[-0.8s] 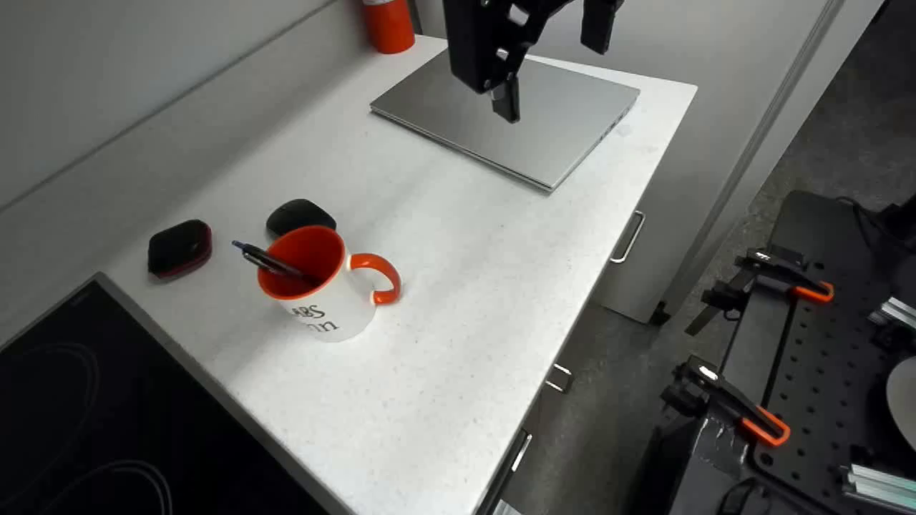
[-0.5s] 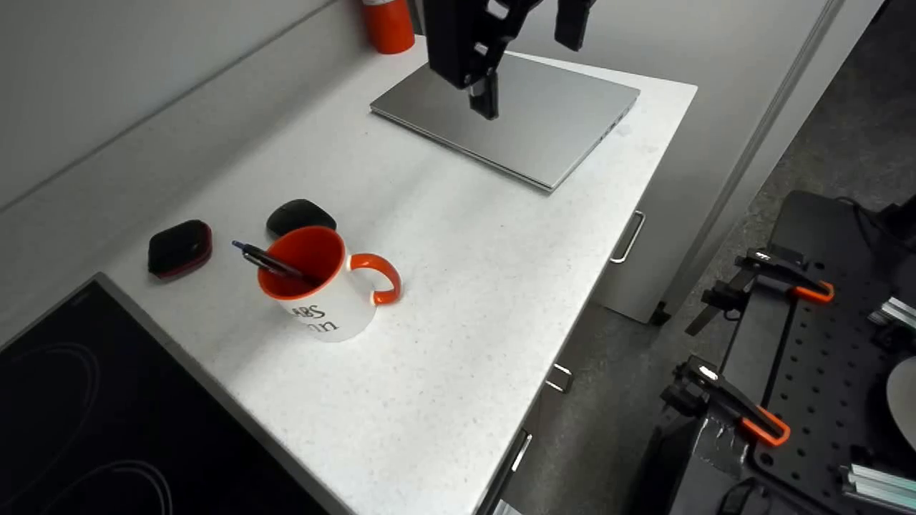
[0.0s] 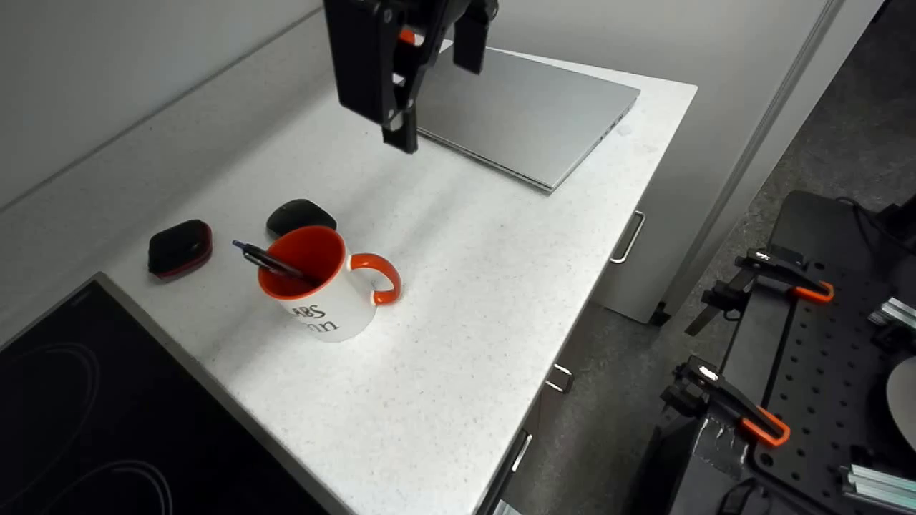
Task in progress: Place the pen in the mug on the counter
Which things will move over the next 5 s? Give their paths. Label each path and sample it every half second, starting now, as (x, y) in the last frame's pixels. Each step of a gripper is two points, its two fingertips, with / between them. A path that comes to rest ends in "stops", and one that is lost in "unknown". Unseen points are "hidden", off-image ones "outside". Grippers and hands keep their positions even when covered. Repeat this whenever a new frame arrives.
black two-finger gripper: (401, 147)/(468, 69) (398, 161)/(463, 81) (330, 208)/(395, 126) (257, 257)/(323, 174) (247, 271)/(308, 190) (241, 283)/(298, 203) (233, 296)/(286, 219) (231, 307)/(279, 236) (231, 295)/(256, 257) (234, 282)/(242, 268) (221, 257)/(228, 246)

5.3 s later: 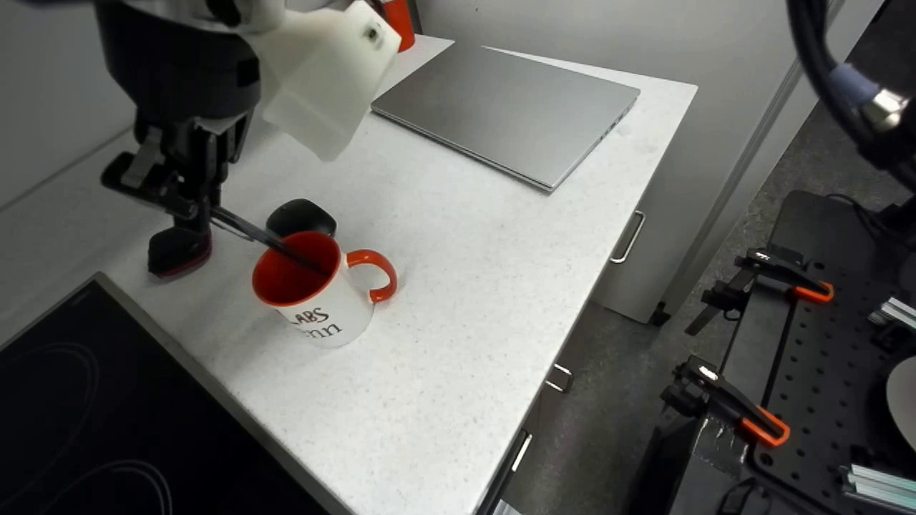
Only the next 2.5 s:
black pen: (262, 237) (269, 176) (428, 166) (490, 207) (490, 222) (490, 222)
black two-finger gripper: (192, 229)/(199, 217) (188, 161)/(196, 148) (376, 160)/(382, 150) (443, 204)/(448, 193) (428, 216)/(449, 187) (408, 215)/(446, 171)

